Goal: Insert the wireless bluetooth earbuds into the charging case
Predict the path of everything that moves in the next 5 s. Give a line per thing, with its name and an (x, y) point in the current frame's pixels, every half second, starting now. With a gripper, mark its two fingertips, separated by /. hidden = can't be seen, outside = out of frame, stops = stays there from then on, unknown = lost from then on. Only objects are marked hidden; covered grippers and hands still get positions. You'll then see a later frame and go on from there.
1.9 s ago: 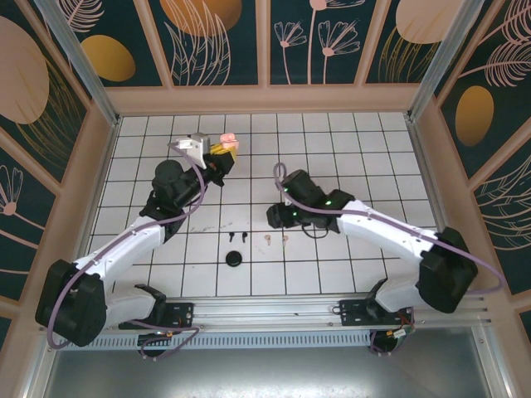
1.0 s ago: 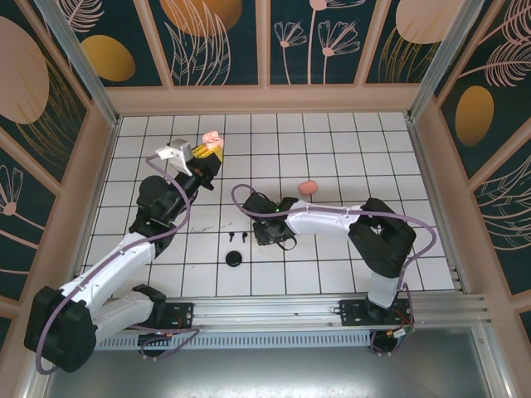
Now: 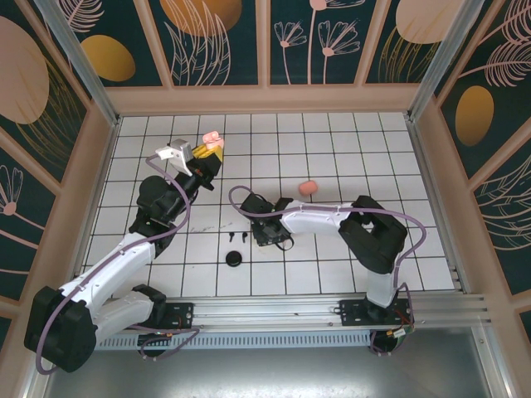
round pink charging case: (213, 140) (213, 139) (222, 145) (233, 154) (240, 155) (244, 154) stops
robot's left gripper: (213, 145)/(218, 147) (213, 145)/(217, 146) (222, 150)/(226, 152) (232, 158)/(236, 163) (240, 158)/(243, 164) (242, 157)/(246, 162) stops
robot's right gripper: (265, 238)/(272, 236) (267, 236)/(271, 236) (276, 189)/(280, 189) (273, 139)/(278, 139) (252, 138)/(256, 136) (246, 149)/(250, 147) (245, 148)/(250, 145) (245, 151)/(249, 148) (243, 153)/(247, 151) (240, 157)/(250, 151) (258, 138)/(279, 133)

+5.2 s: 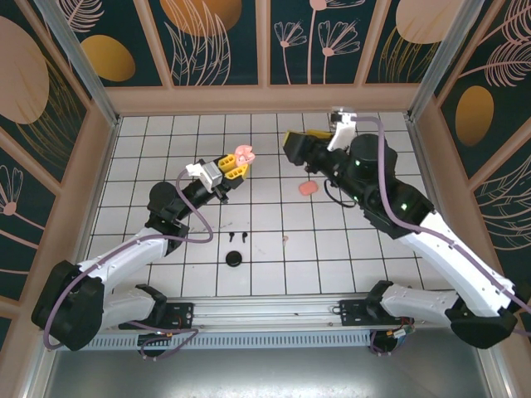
round pink charging case: (245, 155) (238, 156) (237, 157) (235, 158) (234, 158) (235, 158) (237, 160) (241, 164) (246, 161) (248, 157) (247, 155)
pink earbud: (246, 153) (240, 153) (238, 154) (236, 155) (235, 155) (235, 155) (238, 158) (243, 161) (247, 158) (249, 155) (248, 153)
robot's right gripper: (287, 134)/(306, 134) (292, 209)/(307, 213) (286, 236)/(298, 239) (280, 234)/(290, 237) (282, 236)/(290, 238) (285, 236)/(289, 237) (283, 214)/(288, 215) (277, 147)/(282, 147) (261, 142)/(266, 141) (258, 144)/(263, 143) (255, 143)/(260, 142)

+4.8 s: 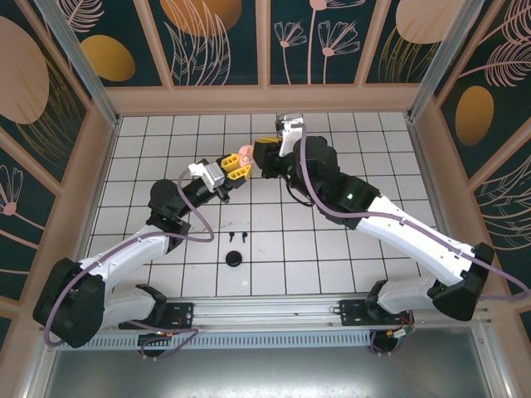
round pink charging case: (247, 155) (247, 155) (248, 155) (249, 156) (250, 156) (254, 160) (262, 175) (267, 177) (280, 181) (286, 190) (287, 193)
pink earbud: (248, 153) (248, 153) (248, 153) hidden hidden (256, 158) (263, 167) hidden hidden hidden hidden
pink earbud: hidden hidden hidden hidden hidden (259, 163) (265, 173) hidden hidden hidden hidden
robot's left gripper: (247, 159)/(250, 165) (247, 158)/(250, 164) (247, 159)/(251, 165) (249, 160)/(252, 166) (250, 159)/(253, 165) (253, 163)/(256, 169) (259, 174)/(262, 180) (263, 173)/(266, 178) (280, 185)/(283, 186) (289, 186)/(293, 185) (286, 195)/(292, 193)
robot's right gripper: (256, 143)/(261, 141) (254, 145)/(259, 144) (253, 146)/(257, 145) (252, 152)/(257, 151) (255, 142)/(274, 140) (265, 117)/(273, 118) (254, 149)/(257, 149) (282, 163)/(286, 163) (310, 181)/(321, 185) stops

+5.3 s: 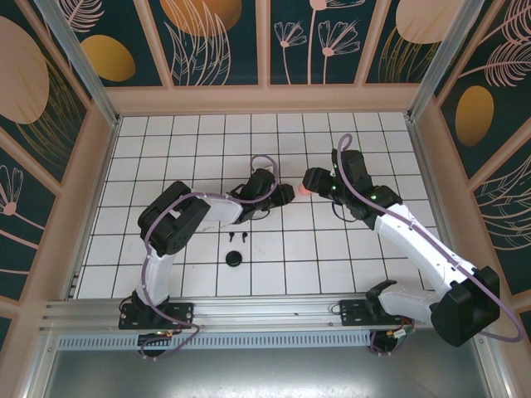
round black charging case: (234, 259) (234, 259) (234, 259) (234, 259) (234, 259) (234, 259) hidden hidden hidden (278, 174) (274, 176)
robot's left gripper: (283, 193)/(291, 191) (261, 164)/(272, 162) (195, 160)/(222, 154) (158, 171)/(182, 156) (153, 175)/(175, 158) (152, 176)/(174, 159) (154, 176)/(176, 159) (176, 171)/(197, 163) (214, 179)/(230, 182) (251, 184)/(261, 189) (268, 179)/(273, 182)
robot's right gripper: (308, 177)/(323, 181) (289, 194)/(306, 198) (245, 245)/(262, 242) (227, 256)/(245, 252) (224, 256)/(242, 252) (227, 258)/(242, 254) (231, 255)/(244, 252) (267, 210)/(280, 212) (282, 169)/(292, 177) (272, 167)/(281, 176) (269, 170)/(278, 178)

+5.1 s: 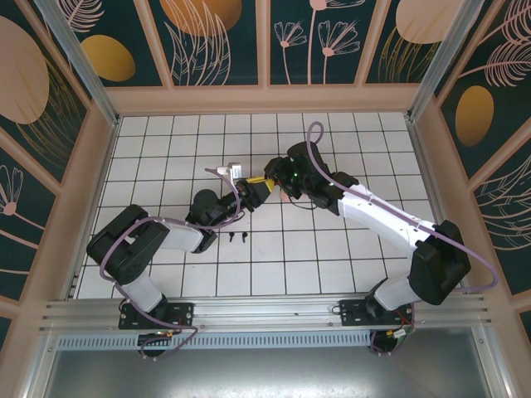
robot's right gripper: (269, 169)/(278, 178) (269, 169)/(278, 177) (269, 168)/(278, 177) (291, 149)/(306, 165) (285, 179)/(303, 179) (274, 184)/(290, 181) (275, 183)/(290, 180) (286, 181)/(300, 179) (281, 188)/(289, 186) (280, 185)/(287, 183) (278, 185)/(283, 184)

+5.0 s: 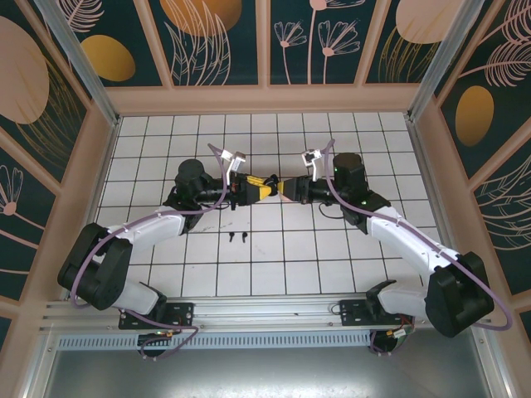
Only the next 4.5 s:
round black charging case: (271, 185) (273, 183) (282, 184) (283, 185) (280, 186) (274, 187) (272, 187) (250, 172) (214, 149) (187, 139)
robot's left gripper: (269, 187)/(270, 189) (270, 185)/(272, 191) (265, 173)/(272, 185) (269, 177)/(274, 187) (272, 183)/(275, 192) (271, 188)/(273, 194) (271, 190)/(272, 193) (255, 176)/(257, 179) (216, 148)/(220, 150) (188, 142)/(192, 142)
robot's right gripper: (278, 185)/(282, 184) (280, 185)/(280, 185) (292, 185)/(292, 185) (295, 184)/(296, 184) (287, 183)/(287, 182) (281, 185)/(282, 185) (281, 185)/(281, 185) (281, 182)/(292, 176) (258, 217)/(270, 215) (229, 223)/(240, 223)

